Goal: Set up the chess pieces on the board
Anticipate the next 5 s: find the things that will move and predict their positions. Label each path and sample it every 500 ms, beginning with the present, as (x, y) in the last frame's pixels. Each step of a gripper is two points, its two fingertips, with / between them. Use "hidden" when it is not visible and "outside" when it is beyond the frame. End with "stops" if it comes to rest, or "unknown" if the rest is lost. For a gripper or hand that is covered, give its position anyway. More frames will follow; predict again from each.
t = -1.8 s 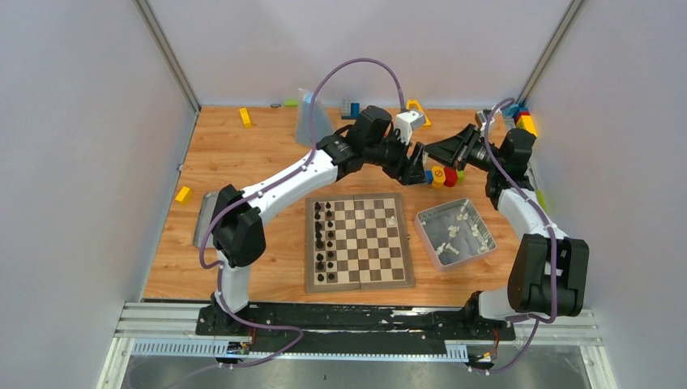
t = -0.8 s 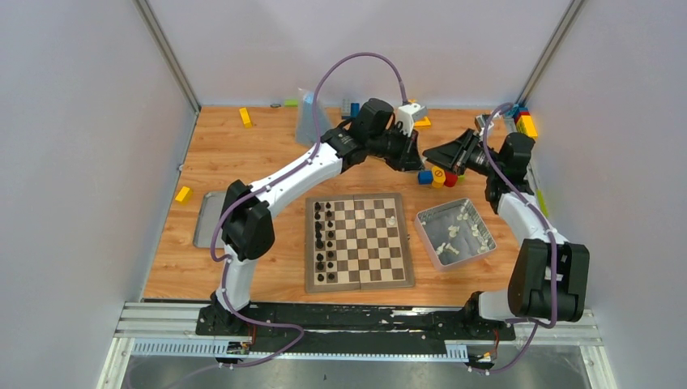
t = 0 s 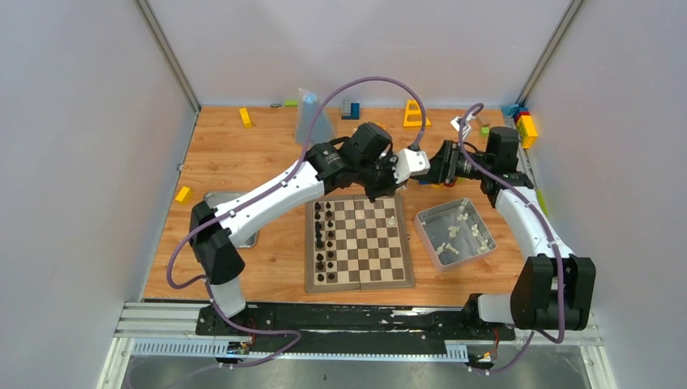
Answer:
tall white chess piece: hidden hidden hidden hidden (396, 178) (396, 176) (397, 175) (398, 175) (400, 175) (392, 204) (390, 229)
robot's left gripper: (394, 193)/(394, 193) (386, 194)/(386, 194) (386, 194)/(386, 194) (385, 192)/(386, 193) (361, 157)/(373, 181) (385, 167)/(390, 185) (393, 171)/(396, 182) (395, 174)/(397, 180) (397, 176)/(397, 176) (387, 199)/(387, 199) (386, 226)/(386, 226)
robot's right gripper: (408, 173)/(414, 173) (399, 182)/(402, 180) (394, 186)/(396, 185) (392, 186)/(393, 185) (404, 175)/(404, 175) (404, 171)/(404, 171) (404, 170)/(404, 170) (404, 171)/(403, 172) (404, 171)/(404, 172) (440, 164)/(445, 164) (458, 178)/(466, 177)

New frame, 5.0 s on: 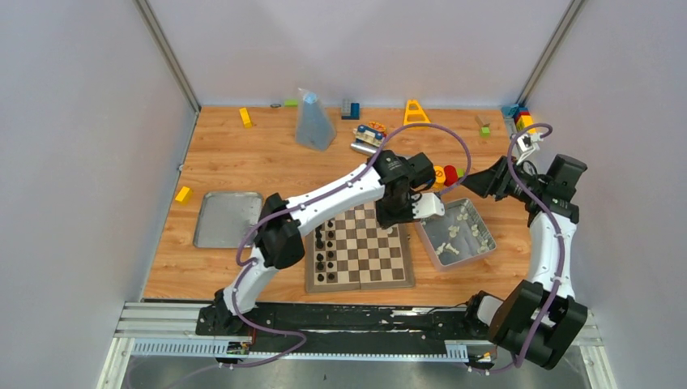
robot's left gripper: (386, 228)/(386, 228) (385, 237)/(385, 237) (386, 240)/(386, 240) (388, 240)/(387, 242) (391, 237)/(389, 243) (391, 239)/(391, 242) (392, 240)/(391, 242) (395, 241)/(394, 243) (397, 238)/(395, 246) (401, 230)/(397, 249) (399, 208)/(396, 235)
robot's right gripper: (460, 178)/(468, 177) (468, 179)/(475, 179) (468, 179)/(475, 179) (468, 180)/(475, 180) (469, 180)/(476, 180) (469, 180)/(476, 180) (469, 180)/(476, 180) (470, 180)/(476, 180) (470, 180)/(476, 180) (470, 182)/(476, 182) (471, 195)/(482, 197)

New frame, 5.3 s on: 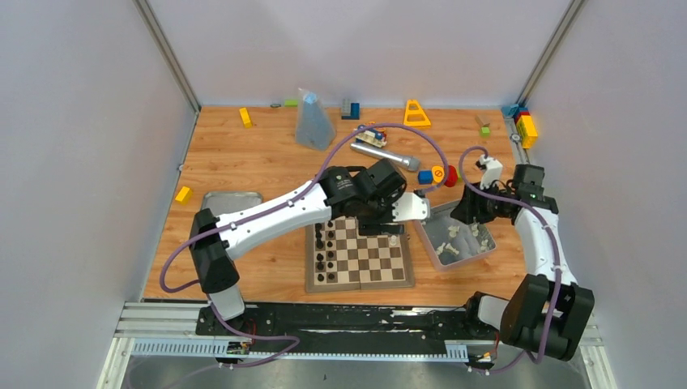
white chess piece: (452, 233) (452, 233) (452, 233) (451, 230) (412, 231) (402, 243) (395, 253) stops
robot's left gripper: (376, 200)/(377, 228) (356, 188)/(360, 216) (354, 189)/(359, 216) (351, 186)/(357, 213) (314, 157)/(330, 178) (291, 145)/(312, 164) stops
robot's right gripper: (452, 214)/(463, 212) (450, 230)/(459, 227) (451, 231)/(457, 229) (452, 227)/(454, 226) (414, 228)/(416, 227) (398, 249)/(399, 247) (394, 249)/(395, 247) (395, 249)/(395, 248) (395, 249)/(395, 248) (396, 252)/(397, 250) (395, 254)/(400, 245)

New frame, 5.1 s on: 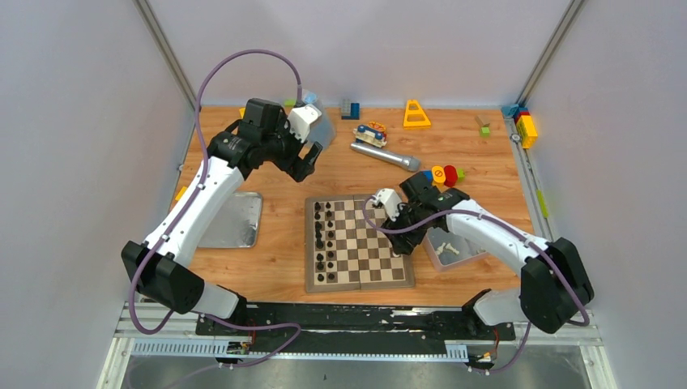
white pawn: hidden hidden hidden (459, 217) (459, 217) (459, 217) (457, 211) (413, 197) (386, 199) (381, 203) (379, 203)
robot's left gripper: (291, 150)/(313, 170) (291, 149)/(313, 169) (293, 150)/(315, 170) (294, 150)/(315, 170) (294, 150)/(315, 171) (294, 150)/(315, 171) (294, 150)/(315, 171) (288, 148)/(311, 168) (275, 143)/(300, 163) stops
robot's right gripper: (396, 251)/(404, 239) (435, 219)/(449, 211) (452, 216)/(464, 213) (454, 215)/(463, 213) (456, 215)/(462, 214) (459, 215)/(462, 214) (457, 212)/(460, 212) (414, 193)/(416, 192) (383, 200)/(385, 198) stops

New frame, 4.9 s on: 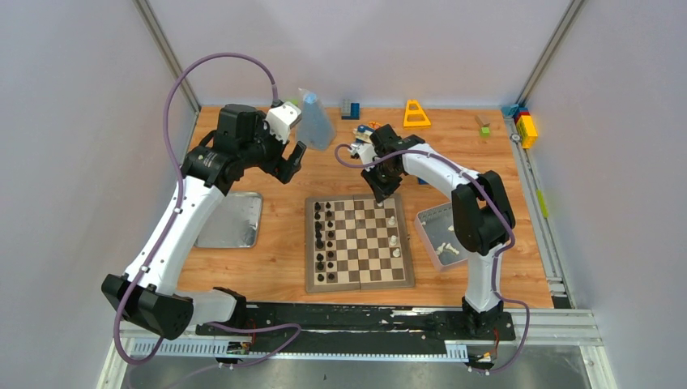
white pawn: hidden hidden hidden hidden (465, 216) (464, 216) (464, 216) (382, 214) stops
robot's right gripper: (379, 201)/(381, 200) (376, 203)/(383, 197) (412, 186)/(424, 179) (457, 214)/(468, 211) (460, 215)/(470, 212) (463, 216)/(467, 215) (457, 198)/(458, 197) (388, 198)/(389, 197) (380, 212)/(381, 210) stops

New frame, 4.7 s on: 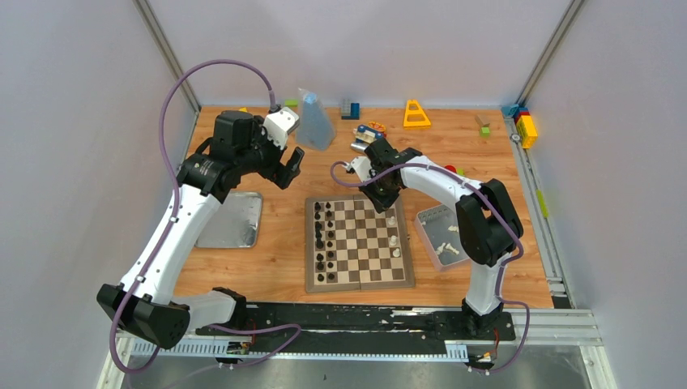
white pawn: hidden hidden hidden hidden (474, 233) (474, 234) (474, 234) hidden hidden (382, 222) (381, 222)
robot's right gripper: (381, 210)/(382, 209) (380, 213)/(384, 208) (406, 190)/(417, 182) (466, 223)/(476, 221) (471, 228)/(481, 226) (472, 232)/(479, 230) (473, 232)/(475, 232) (459, 210)/(461, 209) (392, 215)/(393, 213) (382, 220)/(383, 219) (381, 219)/(382, 218)

